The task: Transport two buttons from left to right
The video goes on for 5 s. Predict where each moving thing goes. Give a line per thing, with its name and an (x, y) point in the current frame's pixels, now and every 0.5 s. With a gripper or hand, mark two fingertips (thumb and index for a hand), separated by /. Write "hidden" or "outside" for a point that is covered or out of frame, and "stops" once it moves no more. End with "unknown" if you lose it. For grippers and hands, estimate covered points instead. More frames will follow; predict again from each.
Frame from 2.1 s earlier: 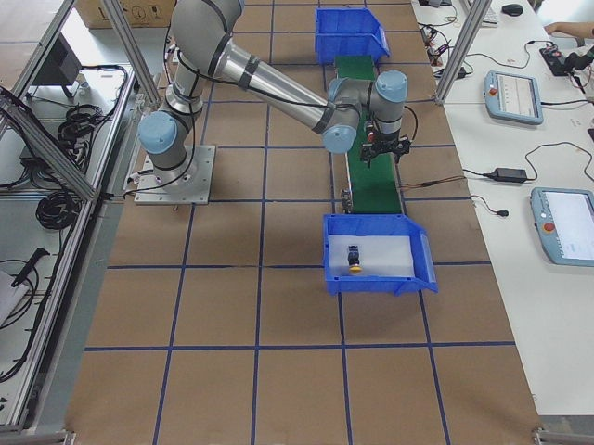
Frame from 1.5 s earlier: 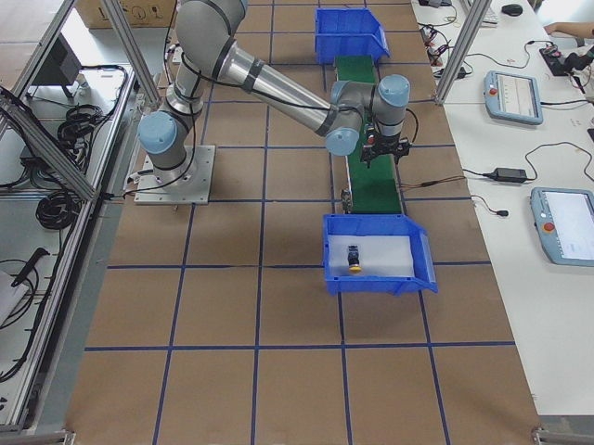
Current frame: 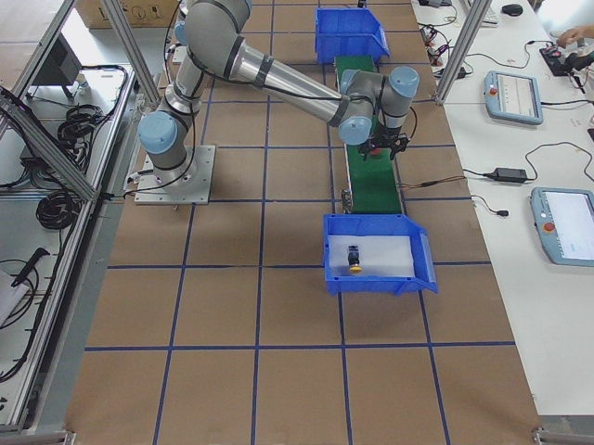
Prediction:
red push button: (373, 146) (374, 148) (374, 150) (375, 154) (376, 157) (382, 161) (389, 165) (391, 181) (385, 221) (380, 255) (376, 255)
human hand: (567, 44)/(559, 45) (557, 36)/(550, 34) (549, 30)/(541, 24) (550, 32)/(543, 27) (551, 33)/(545, 29) (551, 33)/(545, 29) (551, 33)/(545, 29) (555, 37)/(549, 34) (566, 49)/(560, 48) (575, 58)/(569, 59) (577, 49)/(571, 50)
robot's left gripper: outside/(359, 7) (364, 0)/(364, 13) (375, 4)/(375, 16) (376, 3)/(376, 16) outside outside outside outside outside stops
robot's right gripper: (365, 159)/(390, 158) (365, 157)/(391, 156) (365, 156)/(390, 155) (363, 155)/(388, 154) (360, 155)/(384, 154) (366, 157)/(378, 157) (382, 160)/(392, 160) (393, 212)/(404, 211) (384, 248)/(395, 246) (373, 254)/(383, 252) (368, 253)/(378, 251)

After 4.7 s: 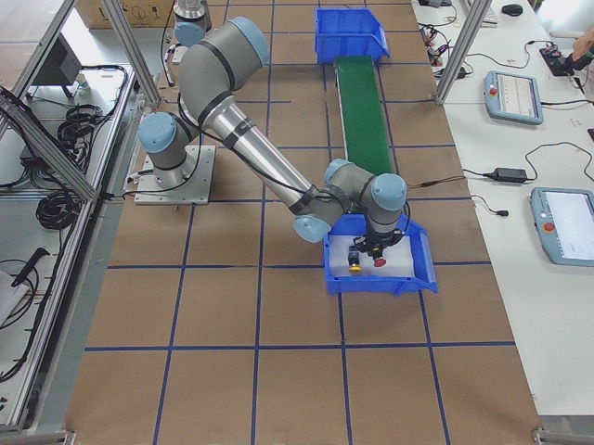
human hand: (575, 57)/(569, 59) (579, 43)/(572, 43) (573, 36)/(566, 35) (561, 35)/(555, 32) (551, 33)/(545, 29) stops
robot's right gripper: (371, 254)/(381, 252) (366, 253)/(377, 251) (361, 249)/(389, 242) (345, 202)/(379, 197) (310, 148)/(345, 153) (313, 114)/(344, 123) (319, 75)/(340, 89) (319, 63)/(328, 80) stops

